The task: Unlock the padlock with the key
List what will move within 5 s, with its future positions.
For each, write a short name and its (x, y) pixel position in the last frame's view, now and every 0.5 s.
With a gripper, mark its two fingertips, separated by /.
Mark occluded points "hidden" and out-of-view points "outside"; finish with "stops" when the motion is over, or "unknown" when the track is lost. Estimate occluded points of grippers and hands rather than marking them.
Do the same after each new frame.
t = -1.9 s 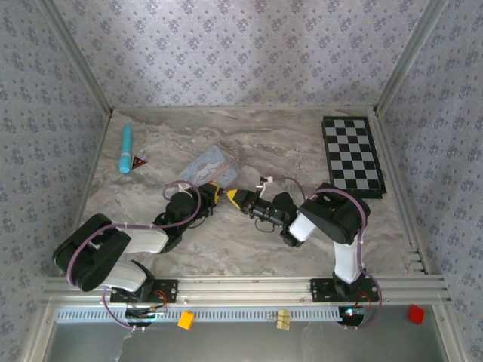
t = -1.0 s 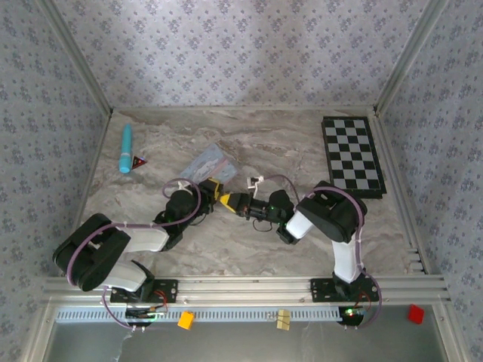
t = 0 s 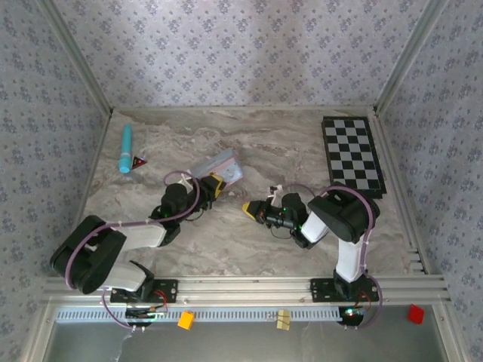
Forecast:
light blue tin box: (216, 172) (213, 179) (209, 186) stops
small silver key: (243, 205) (241, 215) (238, 228) (239, 228) (237, 227) (237, 226) (239, 225) (239, 223) (235, 211) (223, 198) (217, 198)
robot's left gripper: (221, 181)/(221, 179) (217, 189)/(219, 187) (212, 209)/(214, 208) (203, 214)/(215, 208) (212, 207)/(224, 214) (232, 214)/(237, 222) (235, 218)/(238, 224) (236, 219)/(238, 222) (234, 211)/(234, 212) (212, 189)/(212, 189) (214, 192)/(214, 192)
robot's right gripper: (244, 207)/(244, 207) (242, 219)/(242, 219) (240, 233)/(240, 233) (241, 234)/(241, 234) (239, 233)/(239, 233) (237, 233)/(237, 233) (238, 230)/(238, 230) (237, 230)/(237, 230) (240, 230)/(247, 212) (229, 227)/(247, 205) (214, 210)/(228, 197)

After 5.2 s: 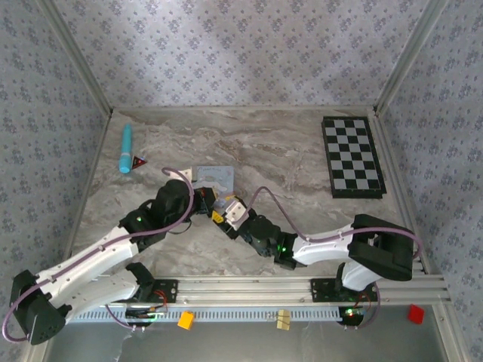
small silver key: (216, 198) (217, 199) (217, 199) (221, 198) (224, 197) (227, 198) (229, 197) (229, 196) (229, 197) (231, 195) (239, 196)
robot's left gripper: (213, 192)/(214, 192) (214, 193)/(214, 193) (213, 192)/(214, 192) (215, 190)/(215, 189) (219, 192)/(219, 193) (222, 193)/(222, 193) (227, 195)/(227, 195) (226, 195)/(227, 195) (227, 195)/(227, 195) (216, 191)/(225, 195) (193, 195)/(208, 192)
robot's right gripper: (215, 211)/(226, 200) (214, 204)/(218, 200) (219, 200)/(220, 200) (221, 196)/(222, 195) (225, 199)/(225, 199) (227, 204)/(233, 200) (228, 201)/(232, 195) (228, 200)/(230, 197) (230, 199)/(230, 198) (233, 197)/(233, 197) (247, 196)/(247, 196)

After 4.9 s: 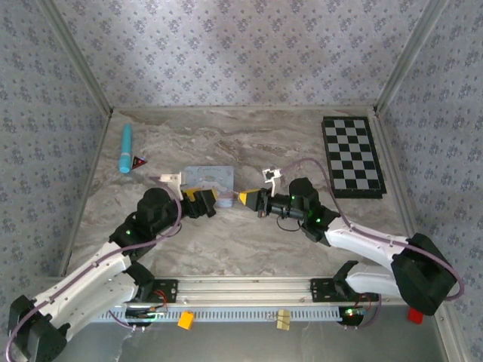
small padlock: hidden (209, 204) (209, 204) (209, 204) (210, 204) (210, 204) hidden hidden (225, 204) stops
small silver key: (236, 194) (248, 201) (246, 201) (247, 202) (247, 202) (247, 204) (245, 211) (241, 213) (237, 216) (235, 217) (233, 216)
robot's left gripper: (201, 191)/(215, 191) (193, 214)/(210, 211) (200, 214)/(215, 214) (204, 212)/(215, 212) (206, 208)/(214, 208) (208, 208)/(212, 208) (212, 202)/(215, 201) (223, 202)/(225, 200) stops
robot's right gripper: (241, 195)/(241, 195) (254, 203)/(254, 203) (252, 204)/(252, 204) (253, 204)/(254, 204) (254, 205)/(254, 205) (254, 206)/(254, 205) (250, 215)/(250, 215) (240, 218)/(240, 218) (239, 216)/(239, 216) stops

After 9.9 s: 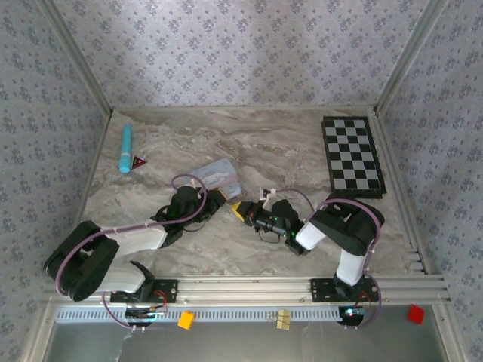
small padlock: (225, 200) (224, 200) (223, 198) (225, 199) (224, 199) (223, 199) (226, 198) (226, 201) (218, 205) stops
small silver key: (230, 207) (229, 209) (226, 210) (231, 204) (227, 205) (225, 205) (228, 203) (230, 205) (221, 213) (218, 215) hidden
robot's left gripper: (224, 198)/(225, 196) (223, 198)/(224, 196) (222, 196)/(224, 194) (223, 196)/(225, 194) (222, 197)/(223, 195) (221, 197)/(223, 195) (226, 196)/(227, 194) (226, 199)/(228, 198) (216, 203)/(218, 201) (216, 206)/(217, 204) (217, 207)/(219, 205)
robot's right gripper: (233, 207)/(234, 207) (232, 209)/(232, 209) (228, 208)/(228, 208) (235, 201)/(235, 201) (231, 203)/(231, 203) (227, 206)/(227, 207) (230, 203)/(230, 203) (233, 200)/(236, 204) (231, 214)/(242, 207) (228, 231)/(235, 219) (218, 222)/(223, 215)

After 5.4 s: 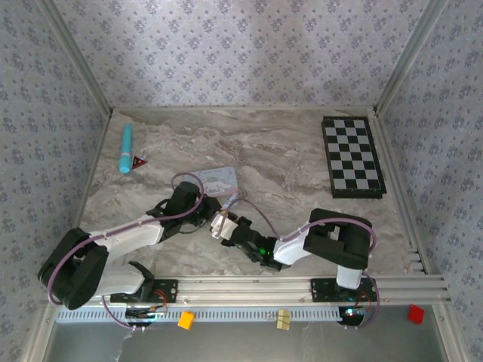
light blue tin box: (214, 189) (213, 189) (212, 189) (211, 189) (213, 189) (215, 190) (216, 190) (218, 189) (222, 188) (227, 185) (225, 184)
small padlock: (220, 209) (219, 208) (218, 207) (217, 207) (221, 209) (223, 211) (223, 210) (223, 209) (226, 211) (231, 213) (230, 212)
small silver key: hidden hidden hidden (219, 214) (224, 216) (228, 218) (228, 220) (228, 222) (227, 223) (225, 221) (223, 219)
robot's left gripper: (219, 208)/(221, 206) (217, 208)/(219, 206) (217, 207)/(219, 204) (216, 205)/(217, 203) (215, 209)/(219, 204) (209, 212)/(218, 202) (183, 202)/(196, 191) (183, 198)/(198, 190) (202, 199)/(216, 192) stops
robot's right gripper: (219, 218)/(222, 213) (220, 215)/(222, 212) (220, 213)/(222, 212) (221, 210)/(221, 210) (223, 213)/(223, 213) (231, 214)/(231, 213) (235, 217)/(236, 217) (231, 214)/(238, 212) (231, 207)/(239, 206) (233, 205)/(237, 204) (232, 203)/(233, 203)

